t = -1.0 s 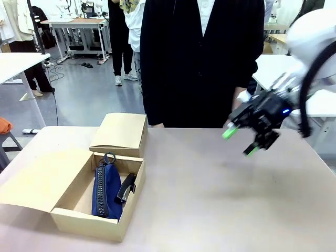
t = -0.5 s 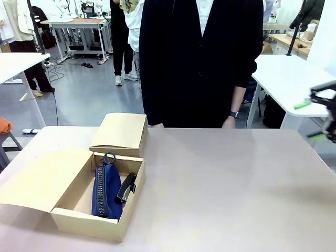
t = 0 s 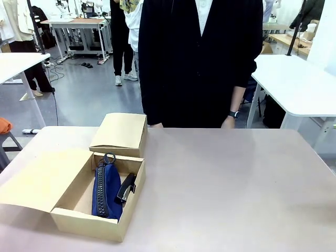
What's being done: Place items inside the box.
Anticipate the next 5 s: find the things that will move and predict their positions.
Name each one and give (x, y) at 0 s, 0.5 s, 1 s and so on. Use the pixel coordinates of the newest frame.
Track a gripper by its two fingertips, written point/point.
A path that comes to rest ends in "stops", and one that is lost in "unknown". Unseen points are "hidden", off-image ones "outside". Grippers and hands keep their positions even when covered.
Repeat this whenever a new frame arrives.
robot's left gripper: outside outside outside outside outside outside/(2, 115) outside/(10, 130) (17, 170)/(27, 146) (31, 179)/(39, 158) (32, 179)/(40, 158) (19, 183)/(29, 162)
robot's right gripper: outside outside/(330, 124) stops

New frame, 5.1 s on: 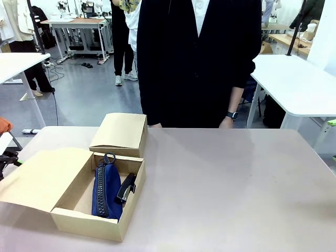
cardboard box with hinged lid: (76, 192) (76, 193) (74, 188) (75, 180) (96, 186) (98, 193) stops
robot's left gripper: (18, 183)/(28, 162) (23, 185)/(33, 165) (37, 173)/(47, 154) (28, 153)/(43, 130) (55, 168)/(75, 138) (89, 186)/(106, 160) (93, 193)/(109, 168) (90, 194)/(105, 170) (62, 170)/(78, 148) (29, 147)/(48, 145) (22, 135)/(36, 144)

